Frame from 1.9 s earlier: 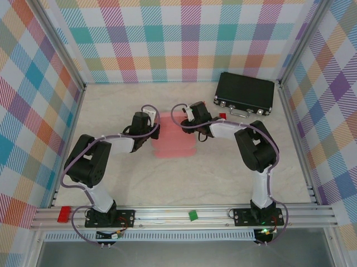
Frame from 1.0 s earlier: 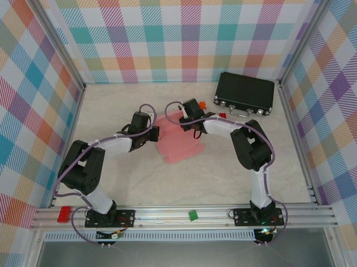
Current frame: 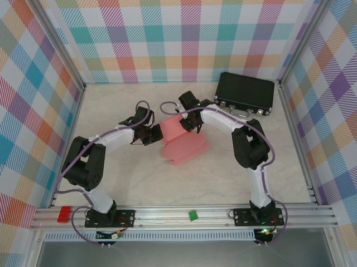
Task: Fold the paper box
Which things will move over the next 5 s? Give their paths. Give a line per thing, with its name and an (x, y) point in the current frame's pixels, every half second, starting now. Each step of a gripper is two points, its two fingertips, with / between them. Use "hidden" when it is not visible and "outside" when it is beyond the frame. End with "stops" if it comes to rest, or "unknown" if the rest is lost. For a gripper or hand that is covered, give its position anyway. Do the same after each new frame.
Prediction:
robot's right gripper: (187, 127)/(189, 125) (185, 128)/(187, 126) (185, 128)/(187, 126) (186, 127)/(188, 125) (186, 127)/(188, 125) (186, 127)/(188, 125) (185, 128)/(188, 125) (182, 129)/(189, 124) (182, 127)/(192, 121) (185, 119)/(197, 115) (202, 123)/(214, 125)

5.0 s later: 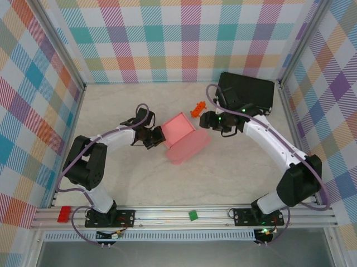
pink paper box: (184, 139) (184, 138) (183, 137) (183, 136) (183, 133) (185, 132) (185, 133) (184, 131) (186, 131) stops
robot's left gripper: (164, 141)/(164, 141) (164, 140)/(164, 140) (164, 140)/(164, 140) (164, 139)/(164, 139) (163, 142)/(166, 139) (160, 136)/(167, 131) (159, 136)/(167, 132) (164, 136)/(169, 133) (168, 141)/(172, 137) (157, 131)/(164, 126) (157, 112)/(160, 111)
robot's right gripper: (202, 124)/(213, 126) (194, 142)/(204, 146) (201, 141)/(210, 146) (195, 146)/(199, 149) (197, 143)/(198, 143) (201, 136)/(201, 136) (202, 134)/(203, 134) (199, 128)/(200, 127) (191, 118)/(199, 116) (204, 104)/(215, 102) (217, 139)/(228, 138)

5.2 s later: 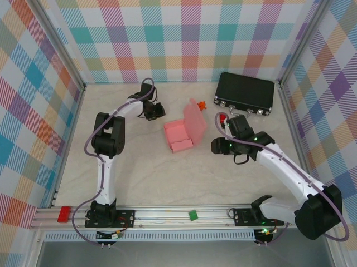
robot's left gripper: (161, 116)/(163, 115) (164, 126)/(165, 126) (163, 143)/(165, 142) (162, 146)/(165, 145) (149, 137)/(155, 135) (148, 127)/(154, 127) (154, 128)/(159, 129) (157, 126)/(160, 126) stops
robot's right gripper: (213, 147)/(223, 147) (201, 149)/(209, 149) (192, 128)/(200, 127) (193, 125)/(203, 122) (205, 128)/(215, 127) (201, 136)/(209, 138) (195, 134)/(202, 136) (196, 137)/(201, 138) (198, 139)/(203, 139) stops

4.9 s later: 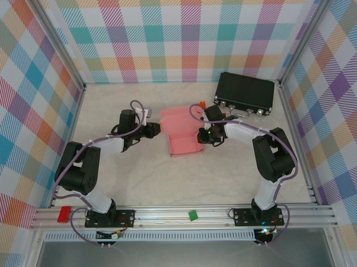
pink paper box: (182, 130) (182, 129) (183, 129) (185, 130) (187, 129) (190, 127) stops
robot's right gripper: (199, 141)/(202, 141) (200, 140)/(202, 140) (201, 140)/(202, 140) (202, 142)/(205, 141) (204, 141)/(205, 141) (207, 141)/(209, 140) (207, 141)/(209, 140) (206, 142)/(211, 141) (206, 142)/(211, 140) stops

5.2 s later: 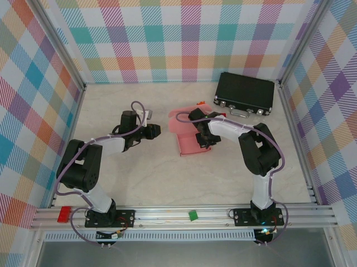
robot's left gripper: (158, 128)/(160, 128) (158, 128)/(160, 128) (158, 127)/(161, 127) (153, 121)/(160, 123) (156, 115)/(165, 118) (162, 120)/(171, 123) (167, 122)/(174, 124) (170, 123)/(174, 125) (171, 123)/(173, 124) (171, 121)/(173, 121) (173, 121)/(173, 121)
robot's right gripper: (209, 143)/(211, 143) (209, 145)/(213, 144) (206, 140)/(214, 138) (214, 126)/(224, 125) (216, 120)/(224, 115) (213, 118)/(218, 112) (212, 118)/(216, 112) (210, 119)/(213, 114) (209, 119)/(210, 116) stops

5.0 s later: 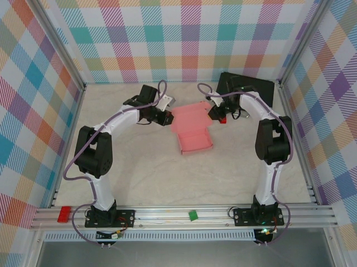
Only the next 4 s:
pink paper box: (192, 127) (190, 122) (188, 119) (186, 119) (184, 118) (183, 118) (181, 119) stops
robot's left gripper: (173, 120)/(173, 120) (171, 115)/(171, 115) (171, 110)/(172, 110) (172, 108)/(172, 108) (169, 108)/(169, 108) (165, 110)/(165, 110) (165, 111)/(165, 111) stops
robot's right gripper: (208, 117)/(208, 116) (206, 114)/(206, 114) (205, 111)/(206, 111) (203, 113)/(204, 113) (200, 110)/(201, 110) (196, 111)/(197, 111) (195, 112)/(196, 112) (195, 114)/(196, 114) (196, 115)/(196, 115)

